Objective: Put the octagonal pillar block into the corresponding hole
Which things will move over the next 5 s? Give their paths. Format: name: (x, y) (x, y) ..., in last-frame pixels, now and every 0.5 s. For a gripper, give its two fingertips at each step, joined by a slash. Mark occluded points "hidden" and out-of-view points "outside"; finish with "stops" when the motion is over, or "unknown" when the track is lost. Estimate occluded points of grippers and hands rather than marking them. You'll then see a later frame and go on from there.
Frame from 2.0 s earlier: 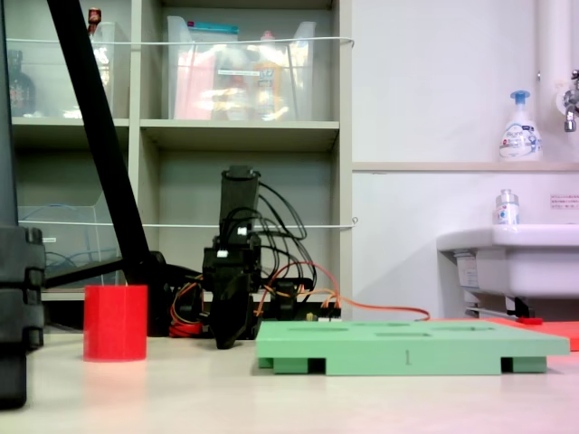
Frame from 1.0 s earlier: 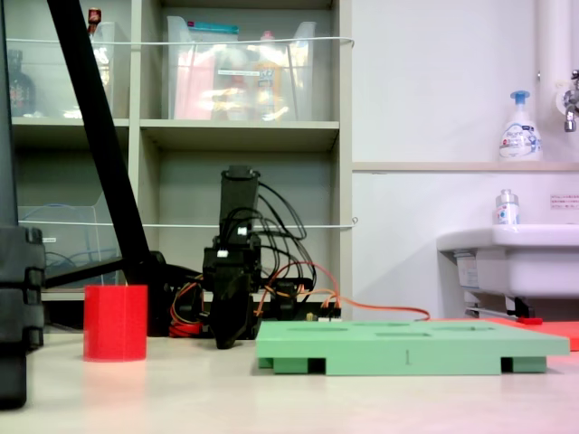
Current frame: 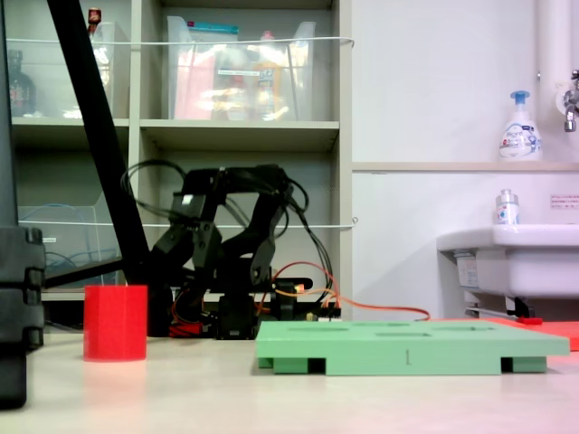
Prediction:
red octagonal pillar block: (115, 323) (115, 323) (115, 323) (115, 323) (115, 323) (115, 323) (116, 320) (133, 316) (215, 262) (326, 251) (377, 263)
black robot gripper: (141, 286)/(194, 307) (139, 237)/(196, 251) (118, 205)/(195, 244) (90, 246)/(180, 286) (67, 268)/(166, 306) (44, 289)/(153, 325) (74, 299)/(152, 321) (103, 294)/(172, 309) (191, 243)/(254, 251) (294, 242)/(362, 237) (343, 256)/(409, 248)

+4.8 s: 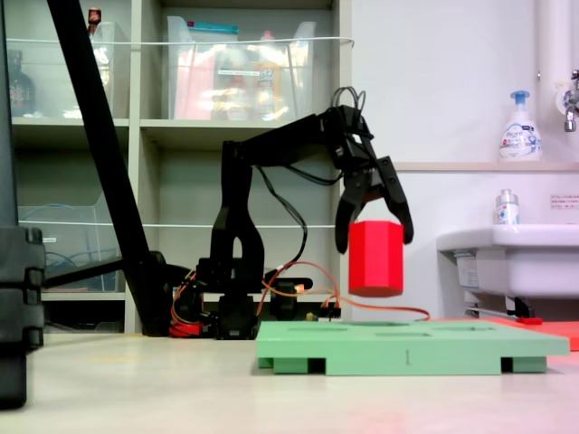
red octagonal pillar block: (375, 259) (378, 269) (381, 278) (385, 288) (385, 301) (384, 307) (380, 317) stops
black robot gripper: (341, 252)/(408, 243) (345, 261)/(412, 254) (348, 270)/(415, 265) (352, 278)/(419, 276) (352, 290)/(419, 290) (351, 297)/(419, 297) (323, 279)/(414, 303) (313, 212)/(366, 224) (292, 178)/(302, 174) (227, 324)/(232, 325) (224, 336)/(229, 337)

